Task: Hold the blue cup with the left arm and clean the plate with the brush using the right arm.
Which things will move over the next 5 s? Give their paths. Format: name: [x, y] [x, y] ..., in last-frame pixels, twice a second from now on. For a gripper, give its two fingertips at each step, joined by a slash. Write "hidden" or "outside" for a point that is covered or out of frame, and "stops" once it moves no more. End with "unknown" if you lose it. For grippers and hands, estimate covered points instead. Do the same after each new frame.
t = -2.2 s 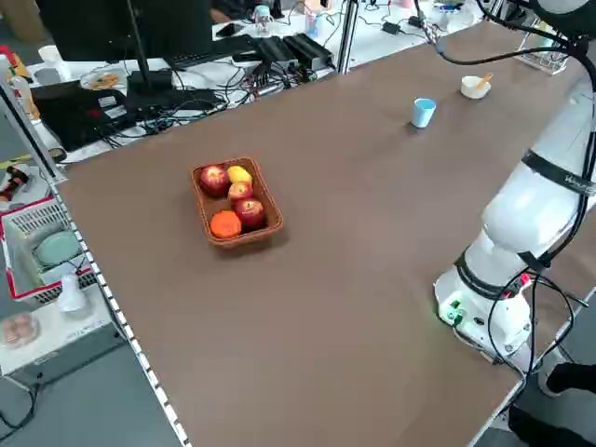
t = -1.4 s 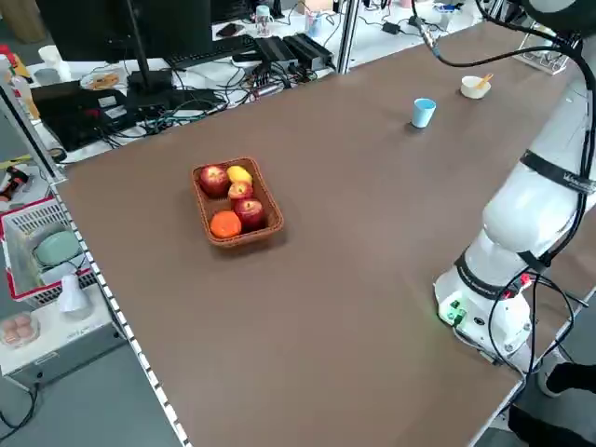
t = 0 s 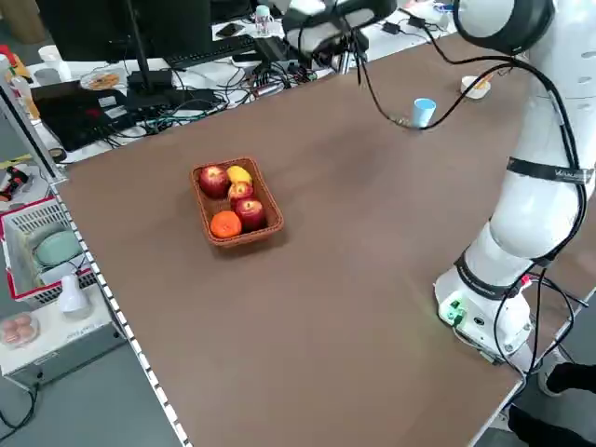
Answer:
left gripper: [312, 61]/[341, 71] [331, 75]/[359, 87] [351, 89]/[377, 104] [367, 96]/[392, 112] [382, 97]/[407, 114] [396, 98]/[421, 116] [405, 99]/[429, 117] [409, 100]/[433, 117] [413, 100]/[437, 118] [415, 102]/[437, 118] [417, 103]/[437, 118]

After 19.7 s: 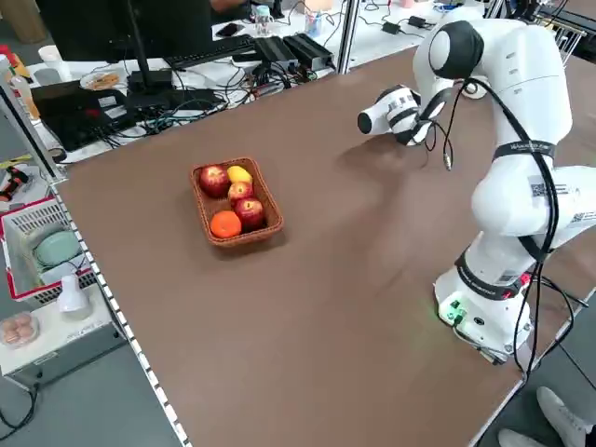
left gripper: [419, 108]/[436, 120] [416, 107]/[436, 121] [413, 106]/[436, 121] [411, 104]/[436, 122] [404, 103]/[429, 121] [396, 102]/[422, 120] [379, 98]/[406, 115] [350, 90]/[378, 104] [331, 79]/[361, 91] [311, 67]/[344, 77] [307, 51]/[345, 59]

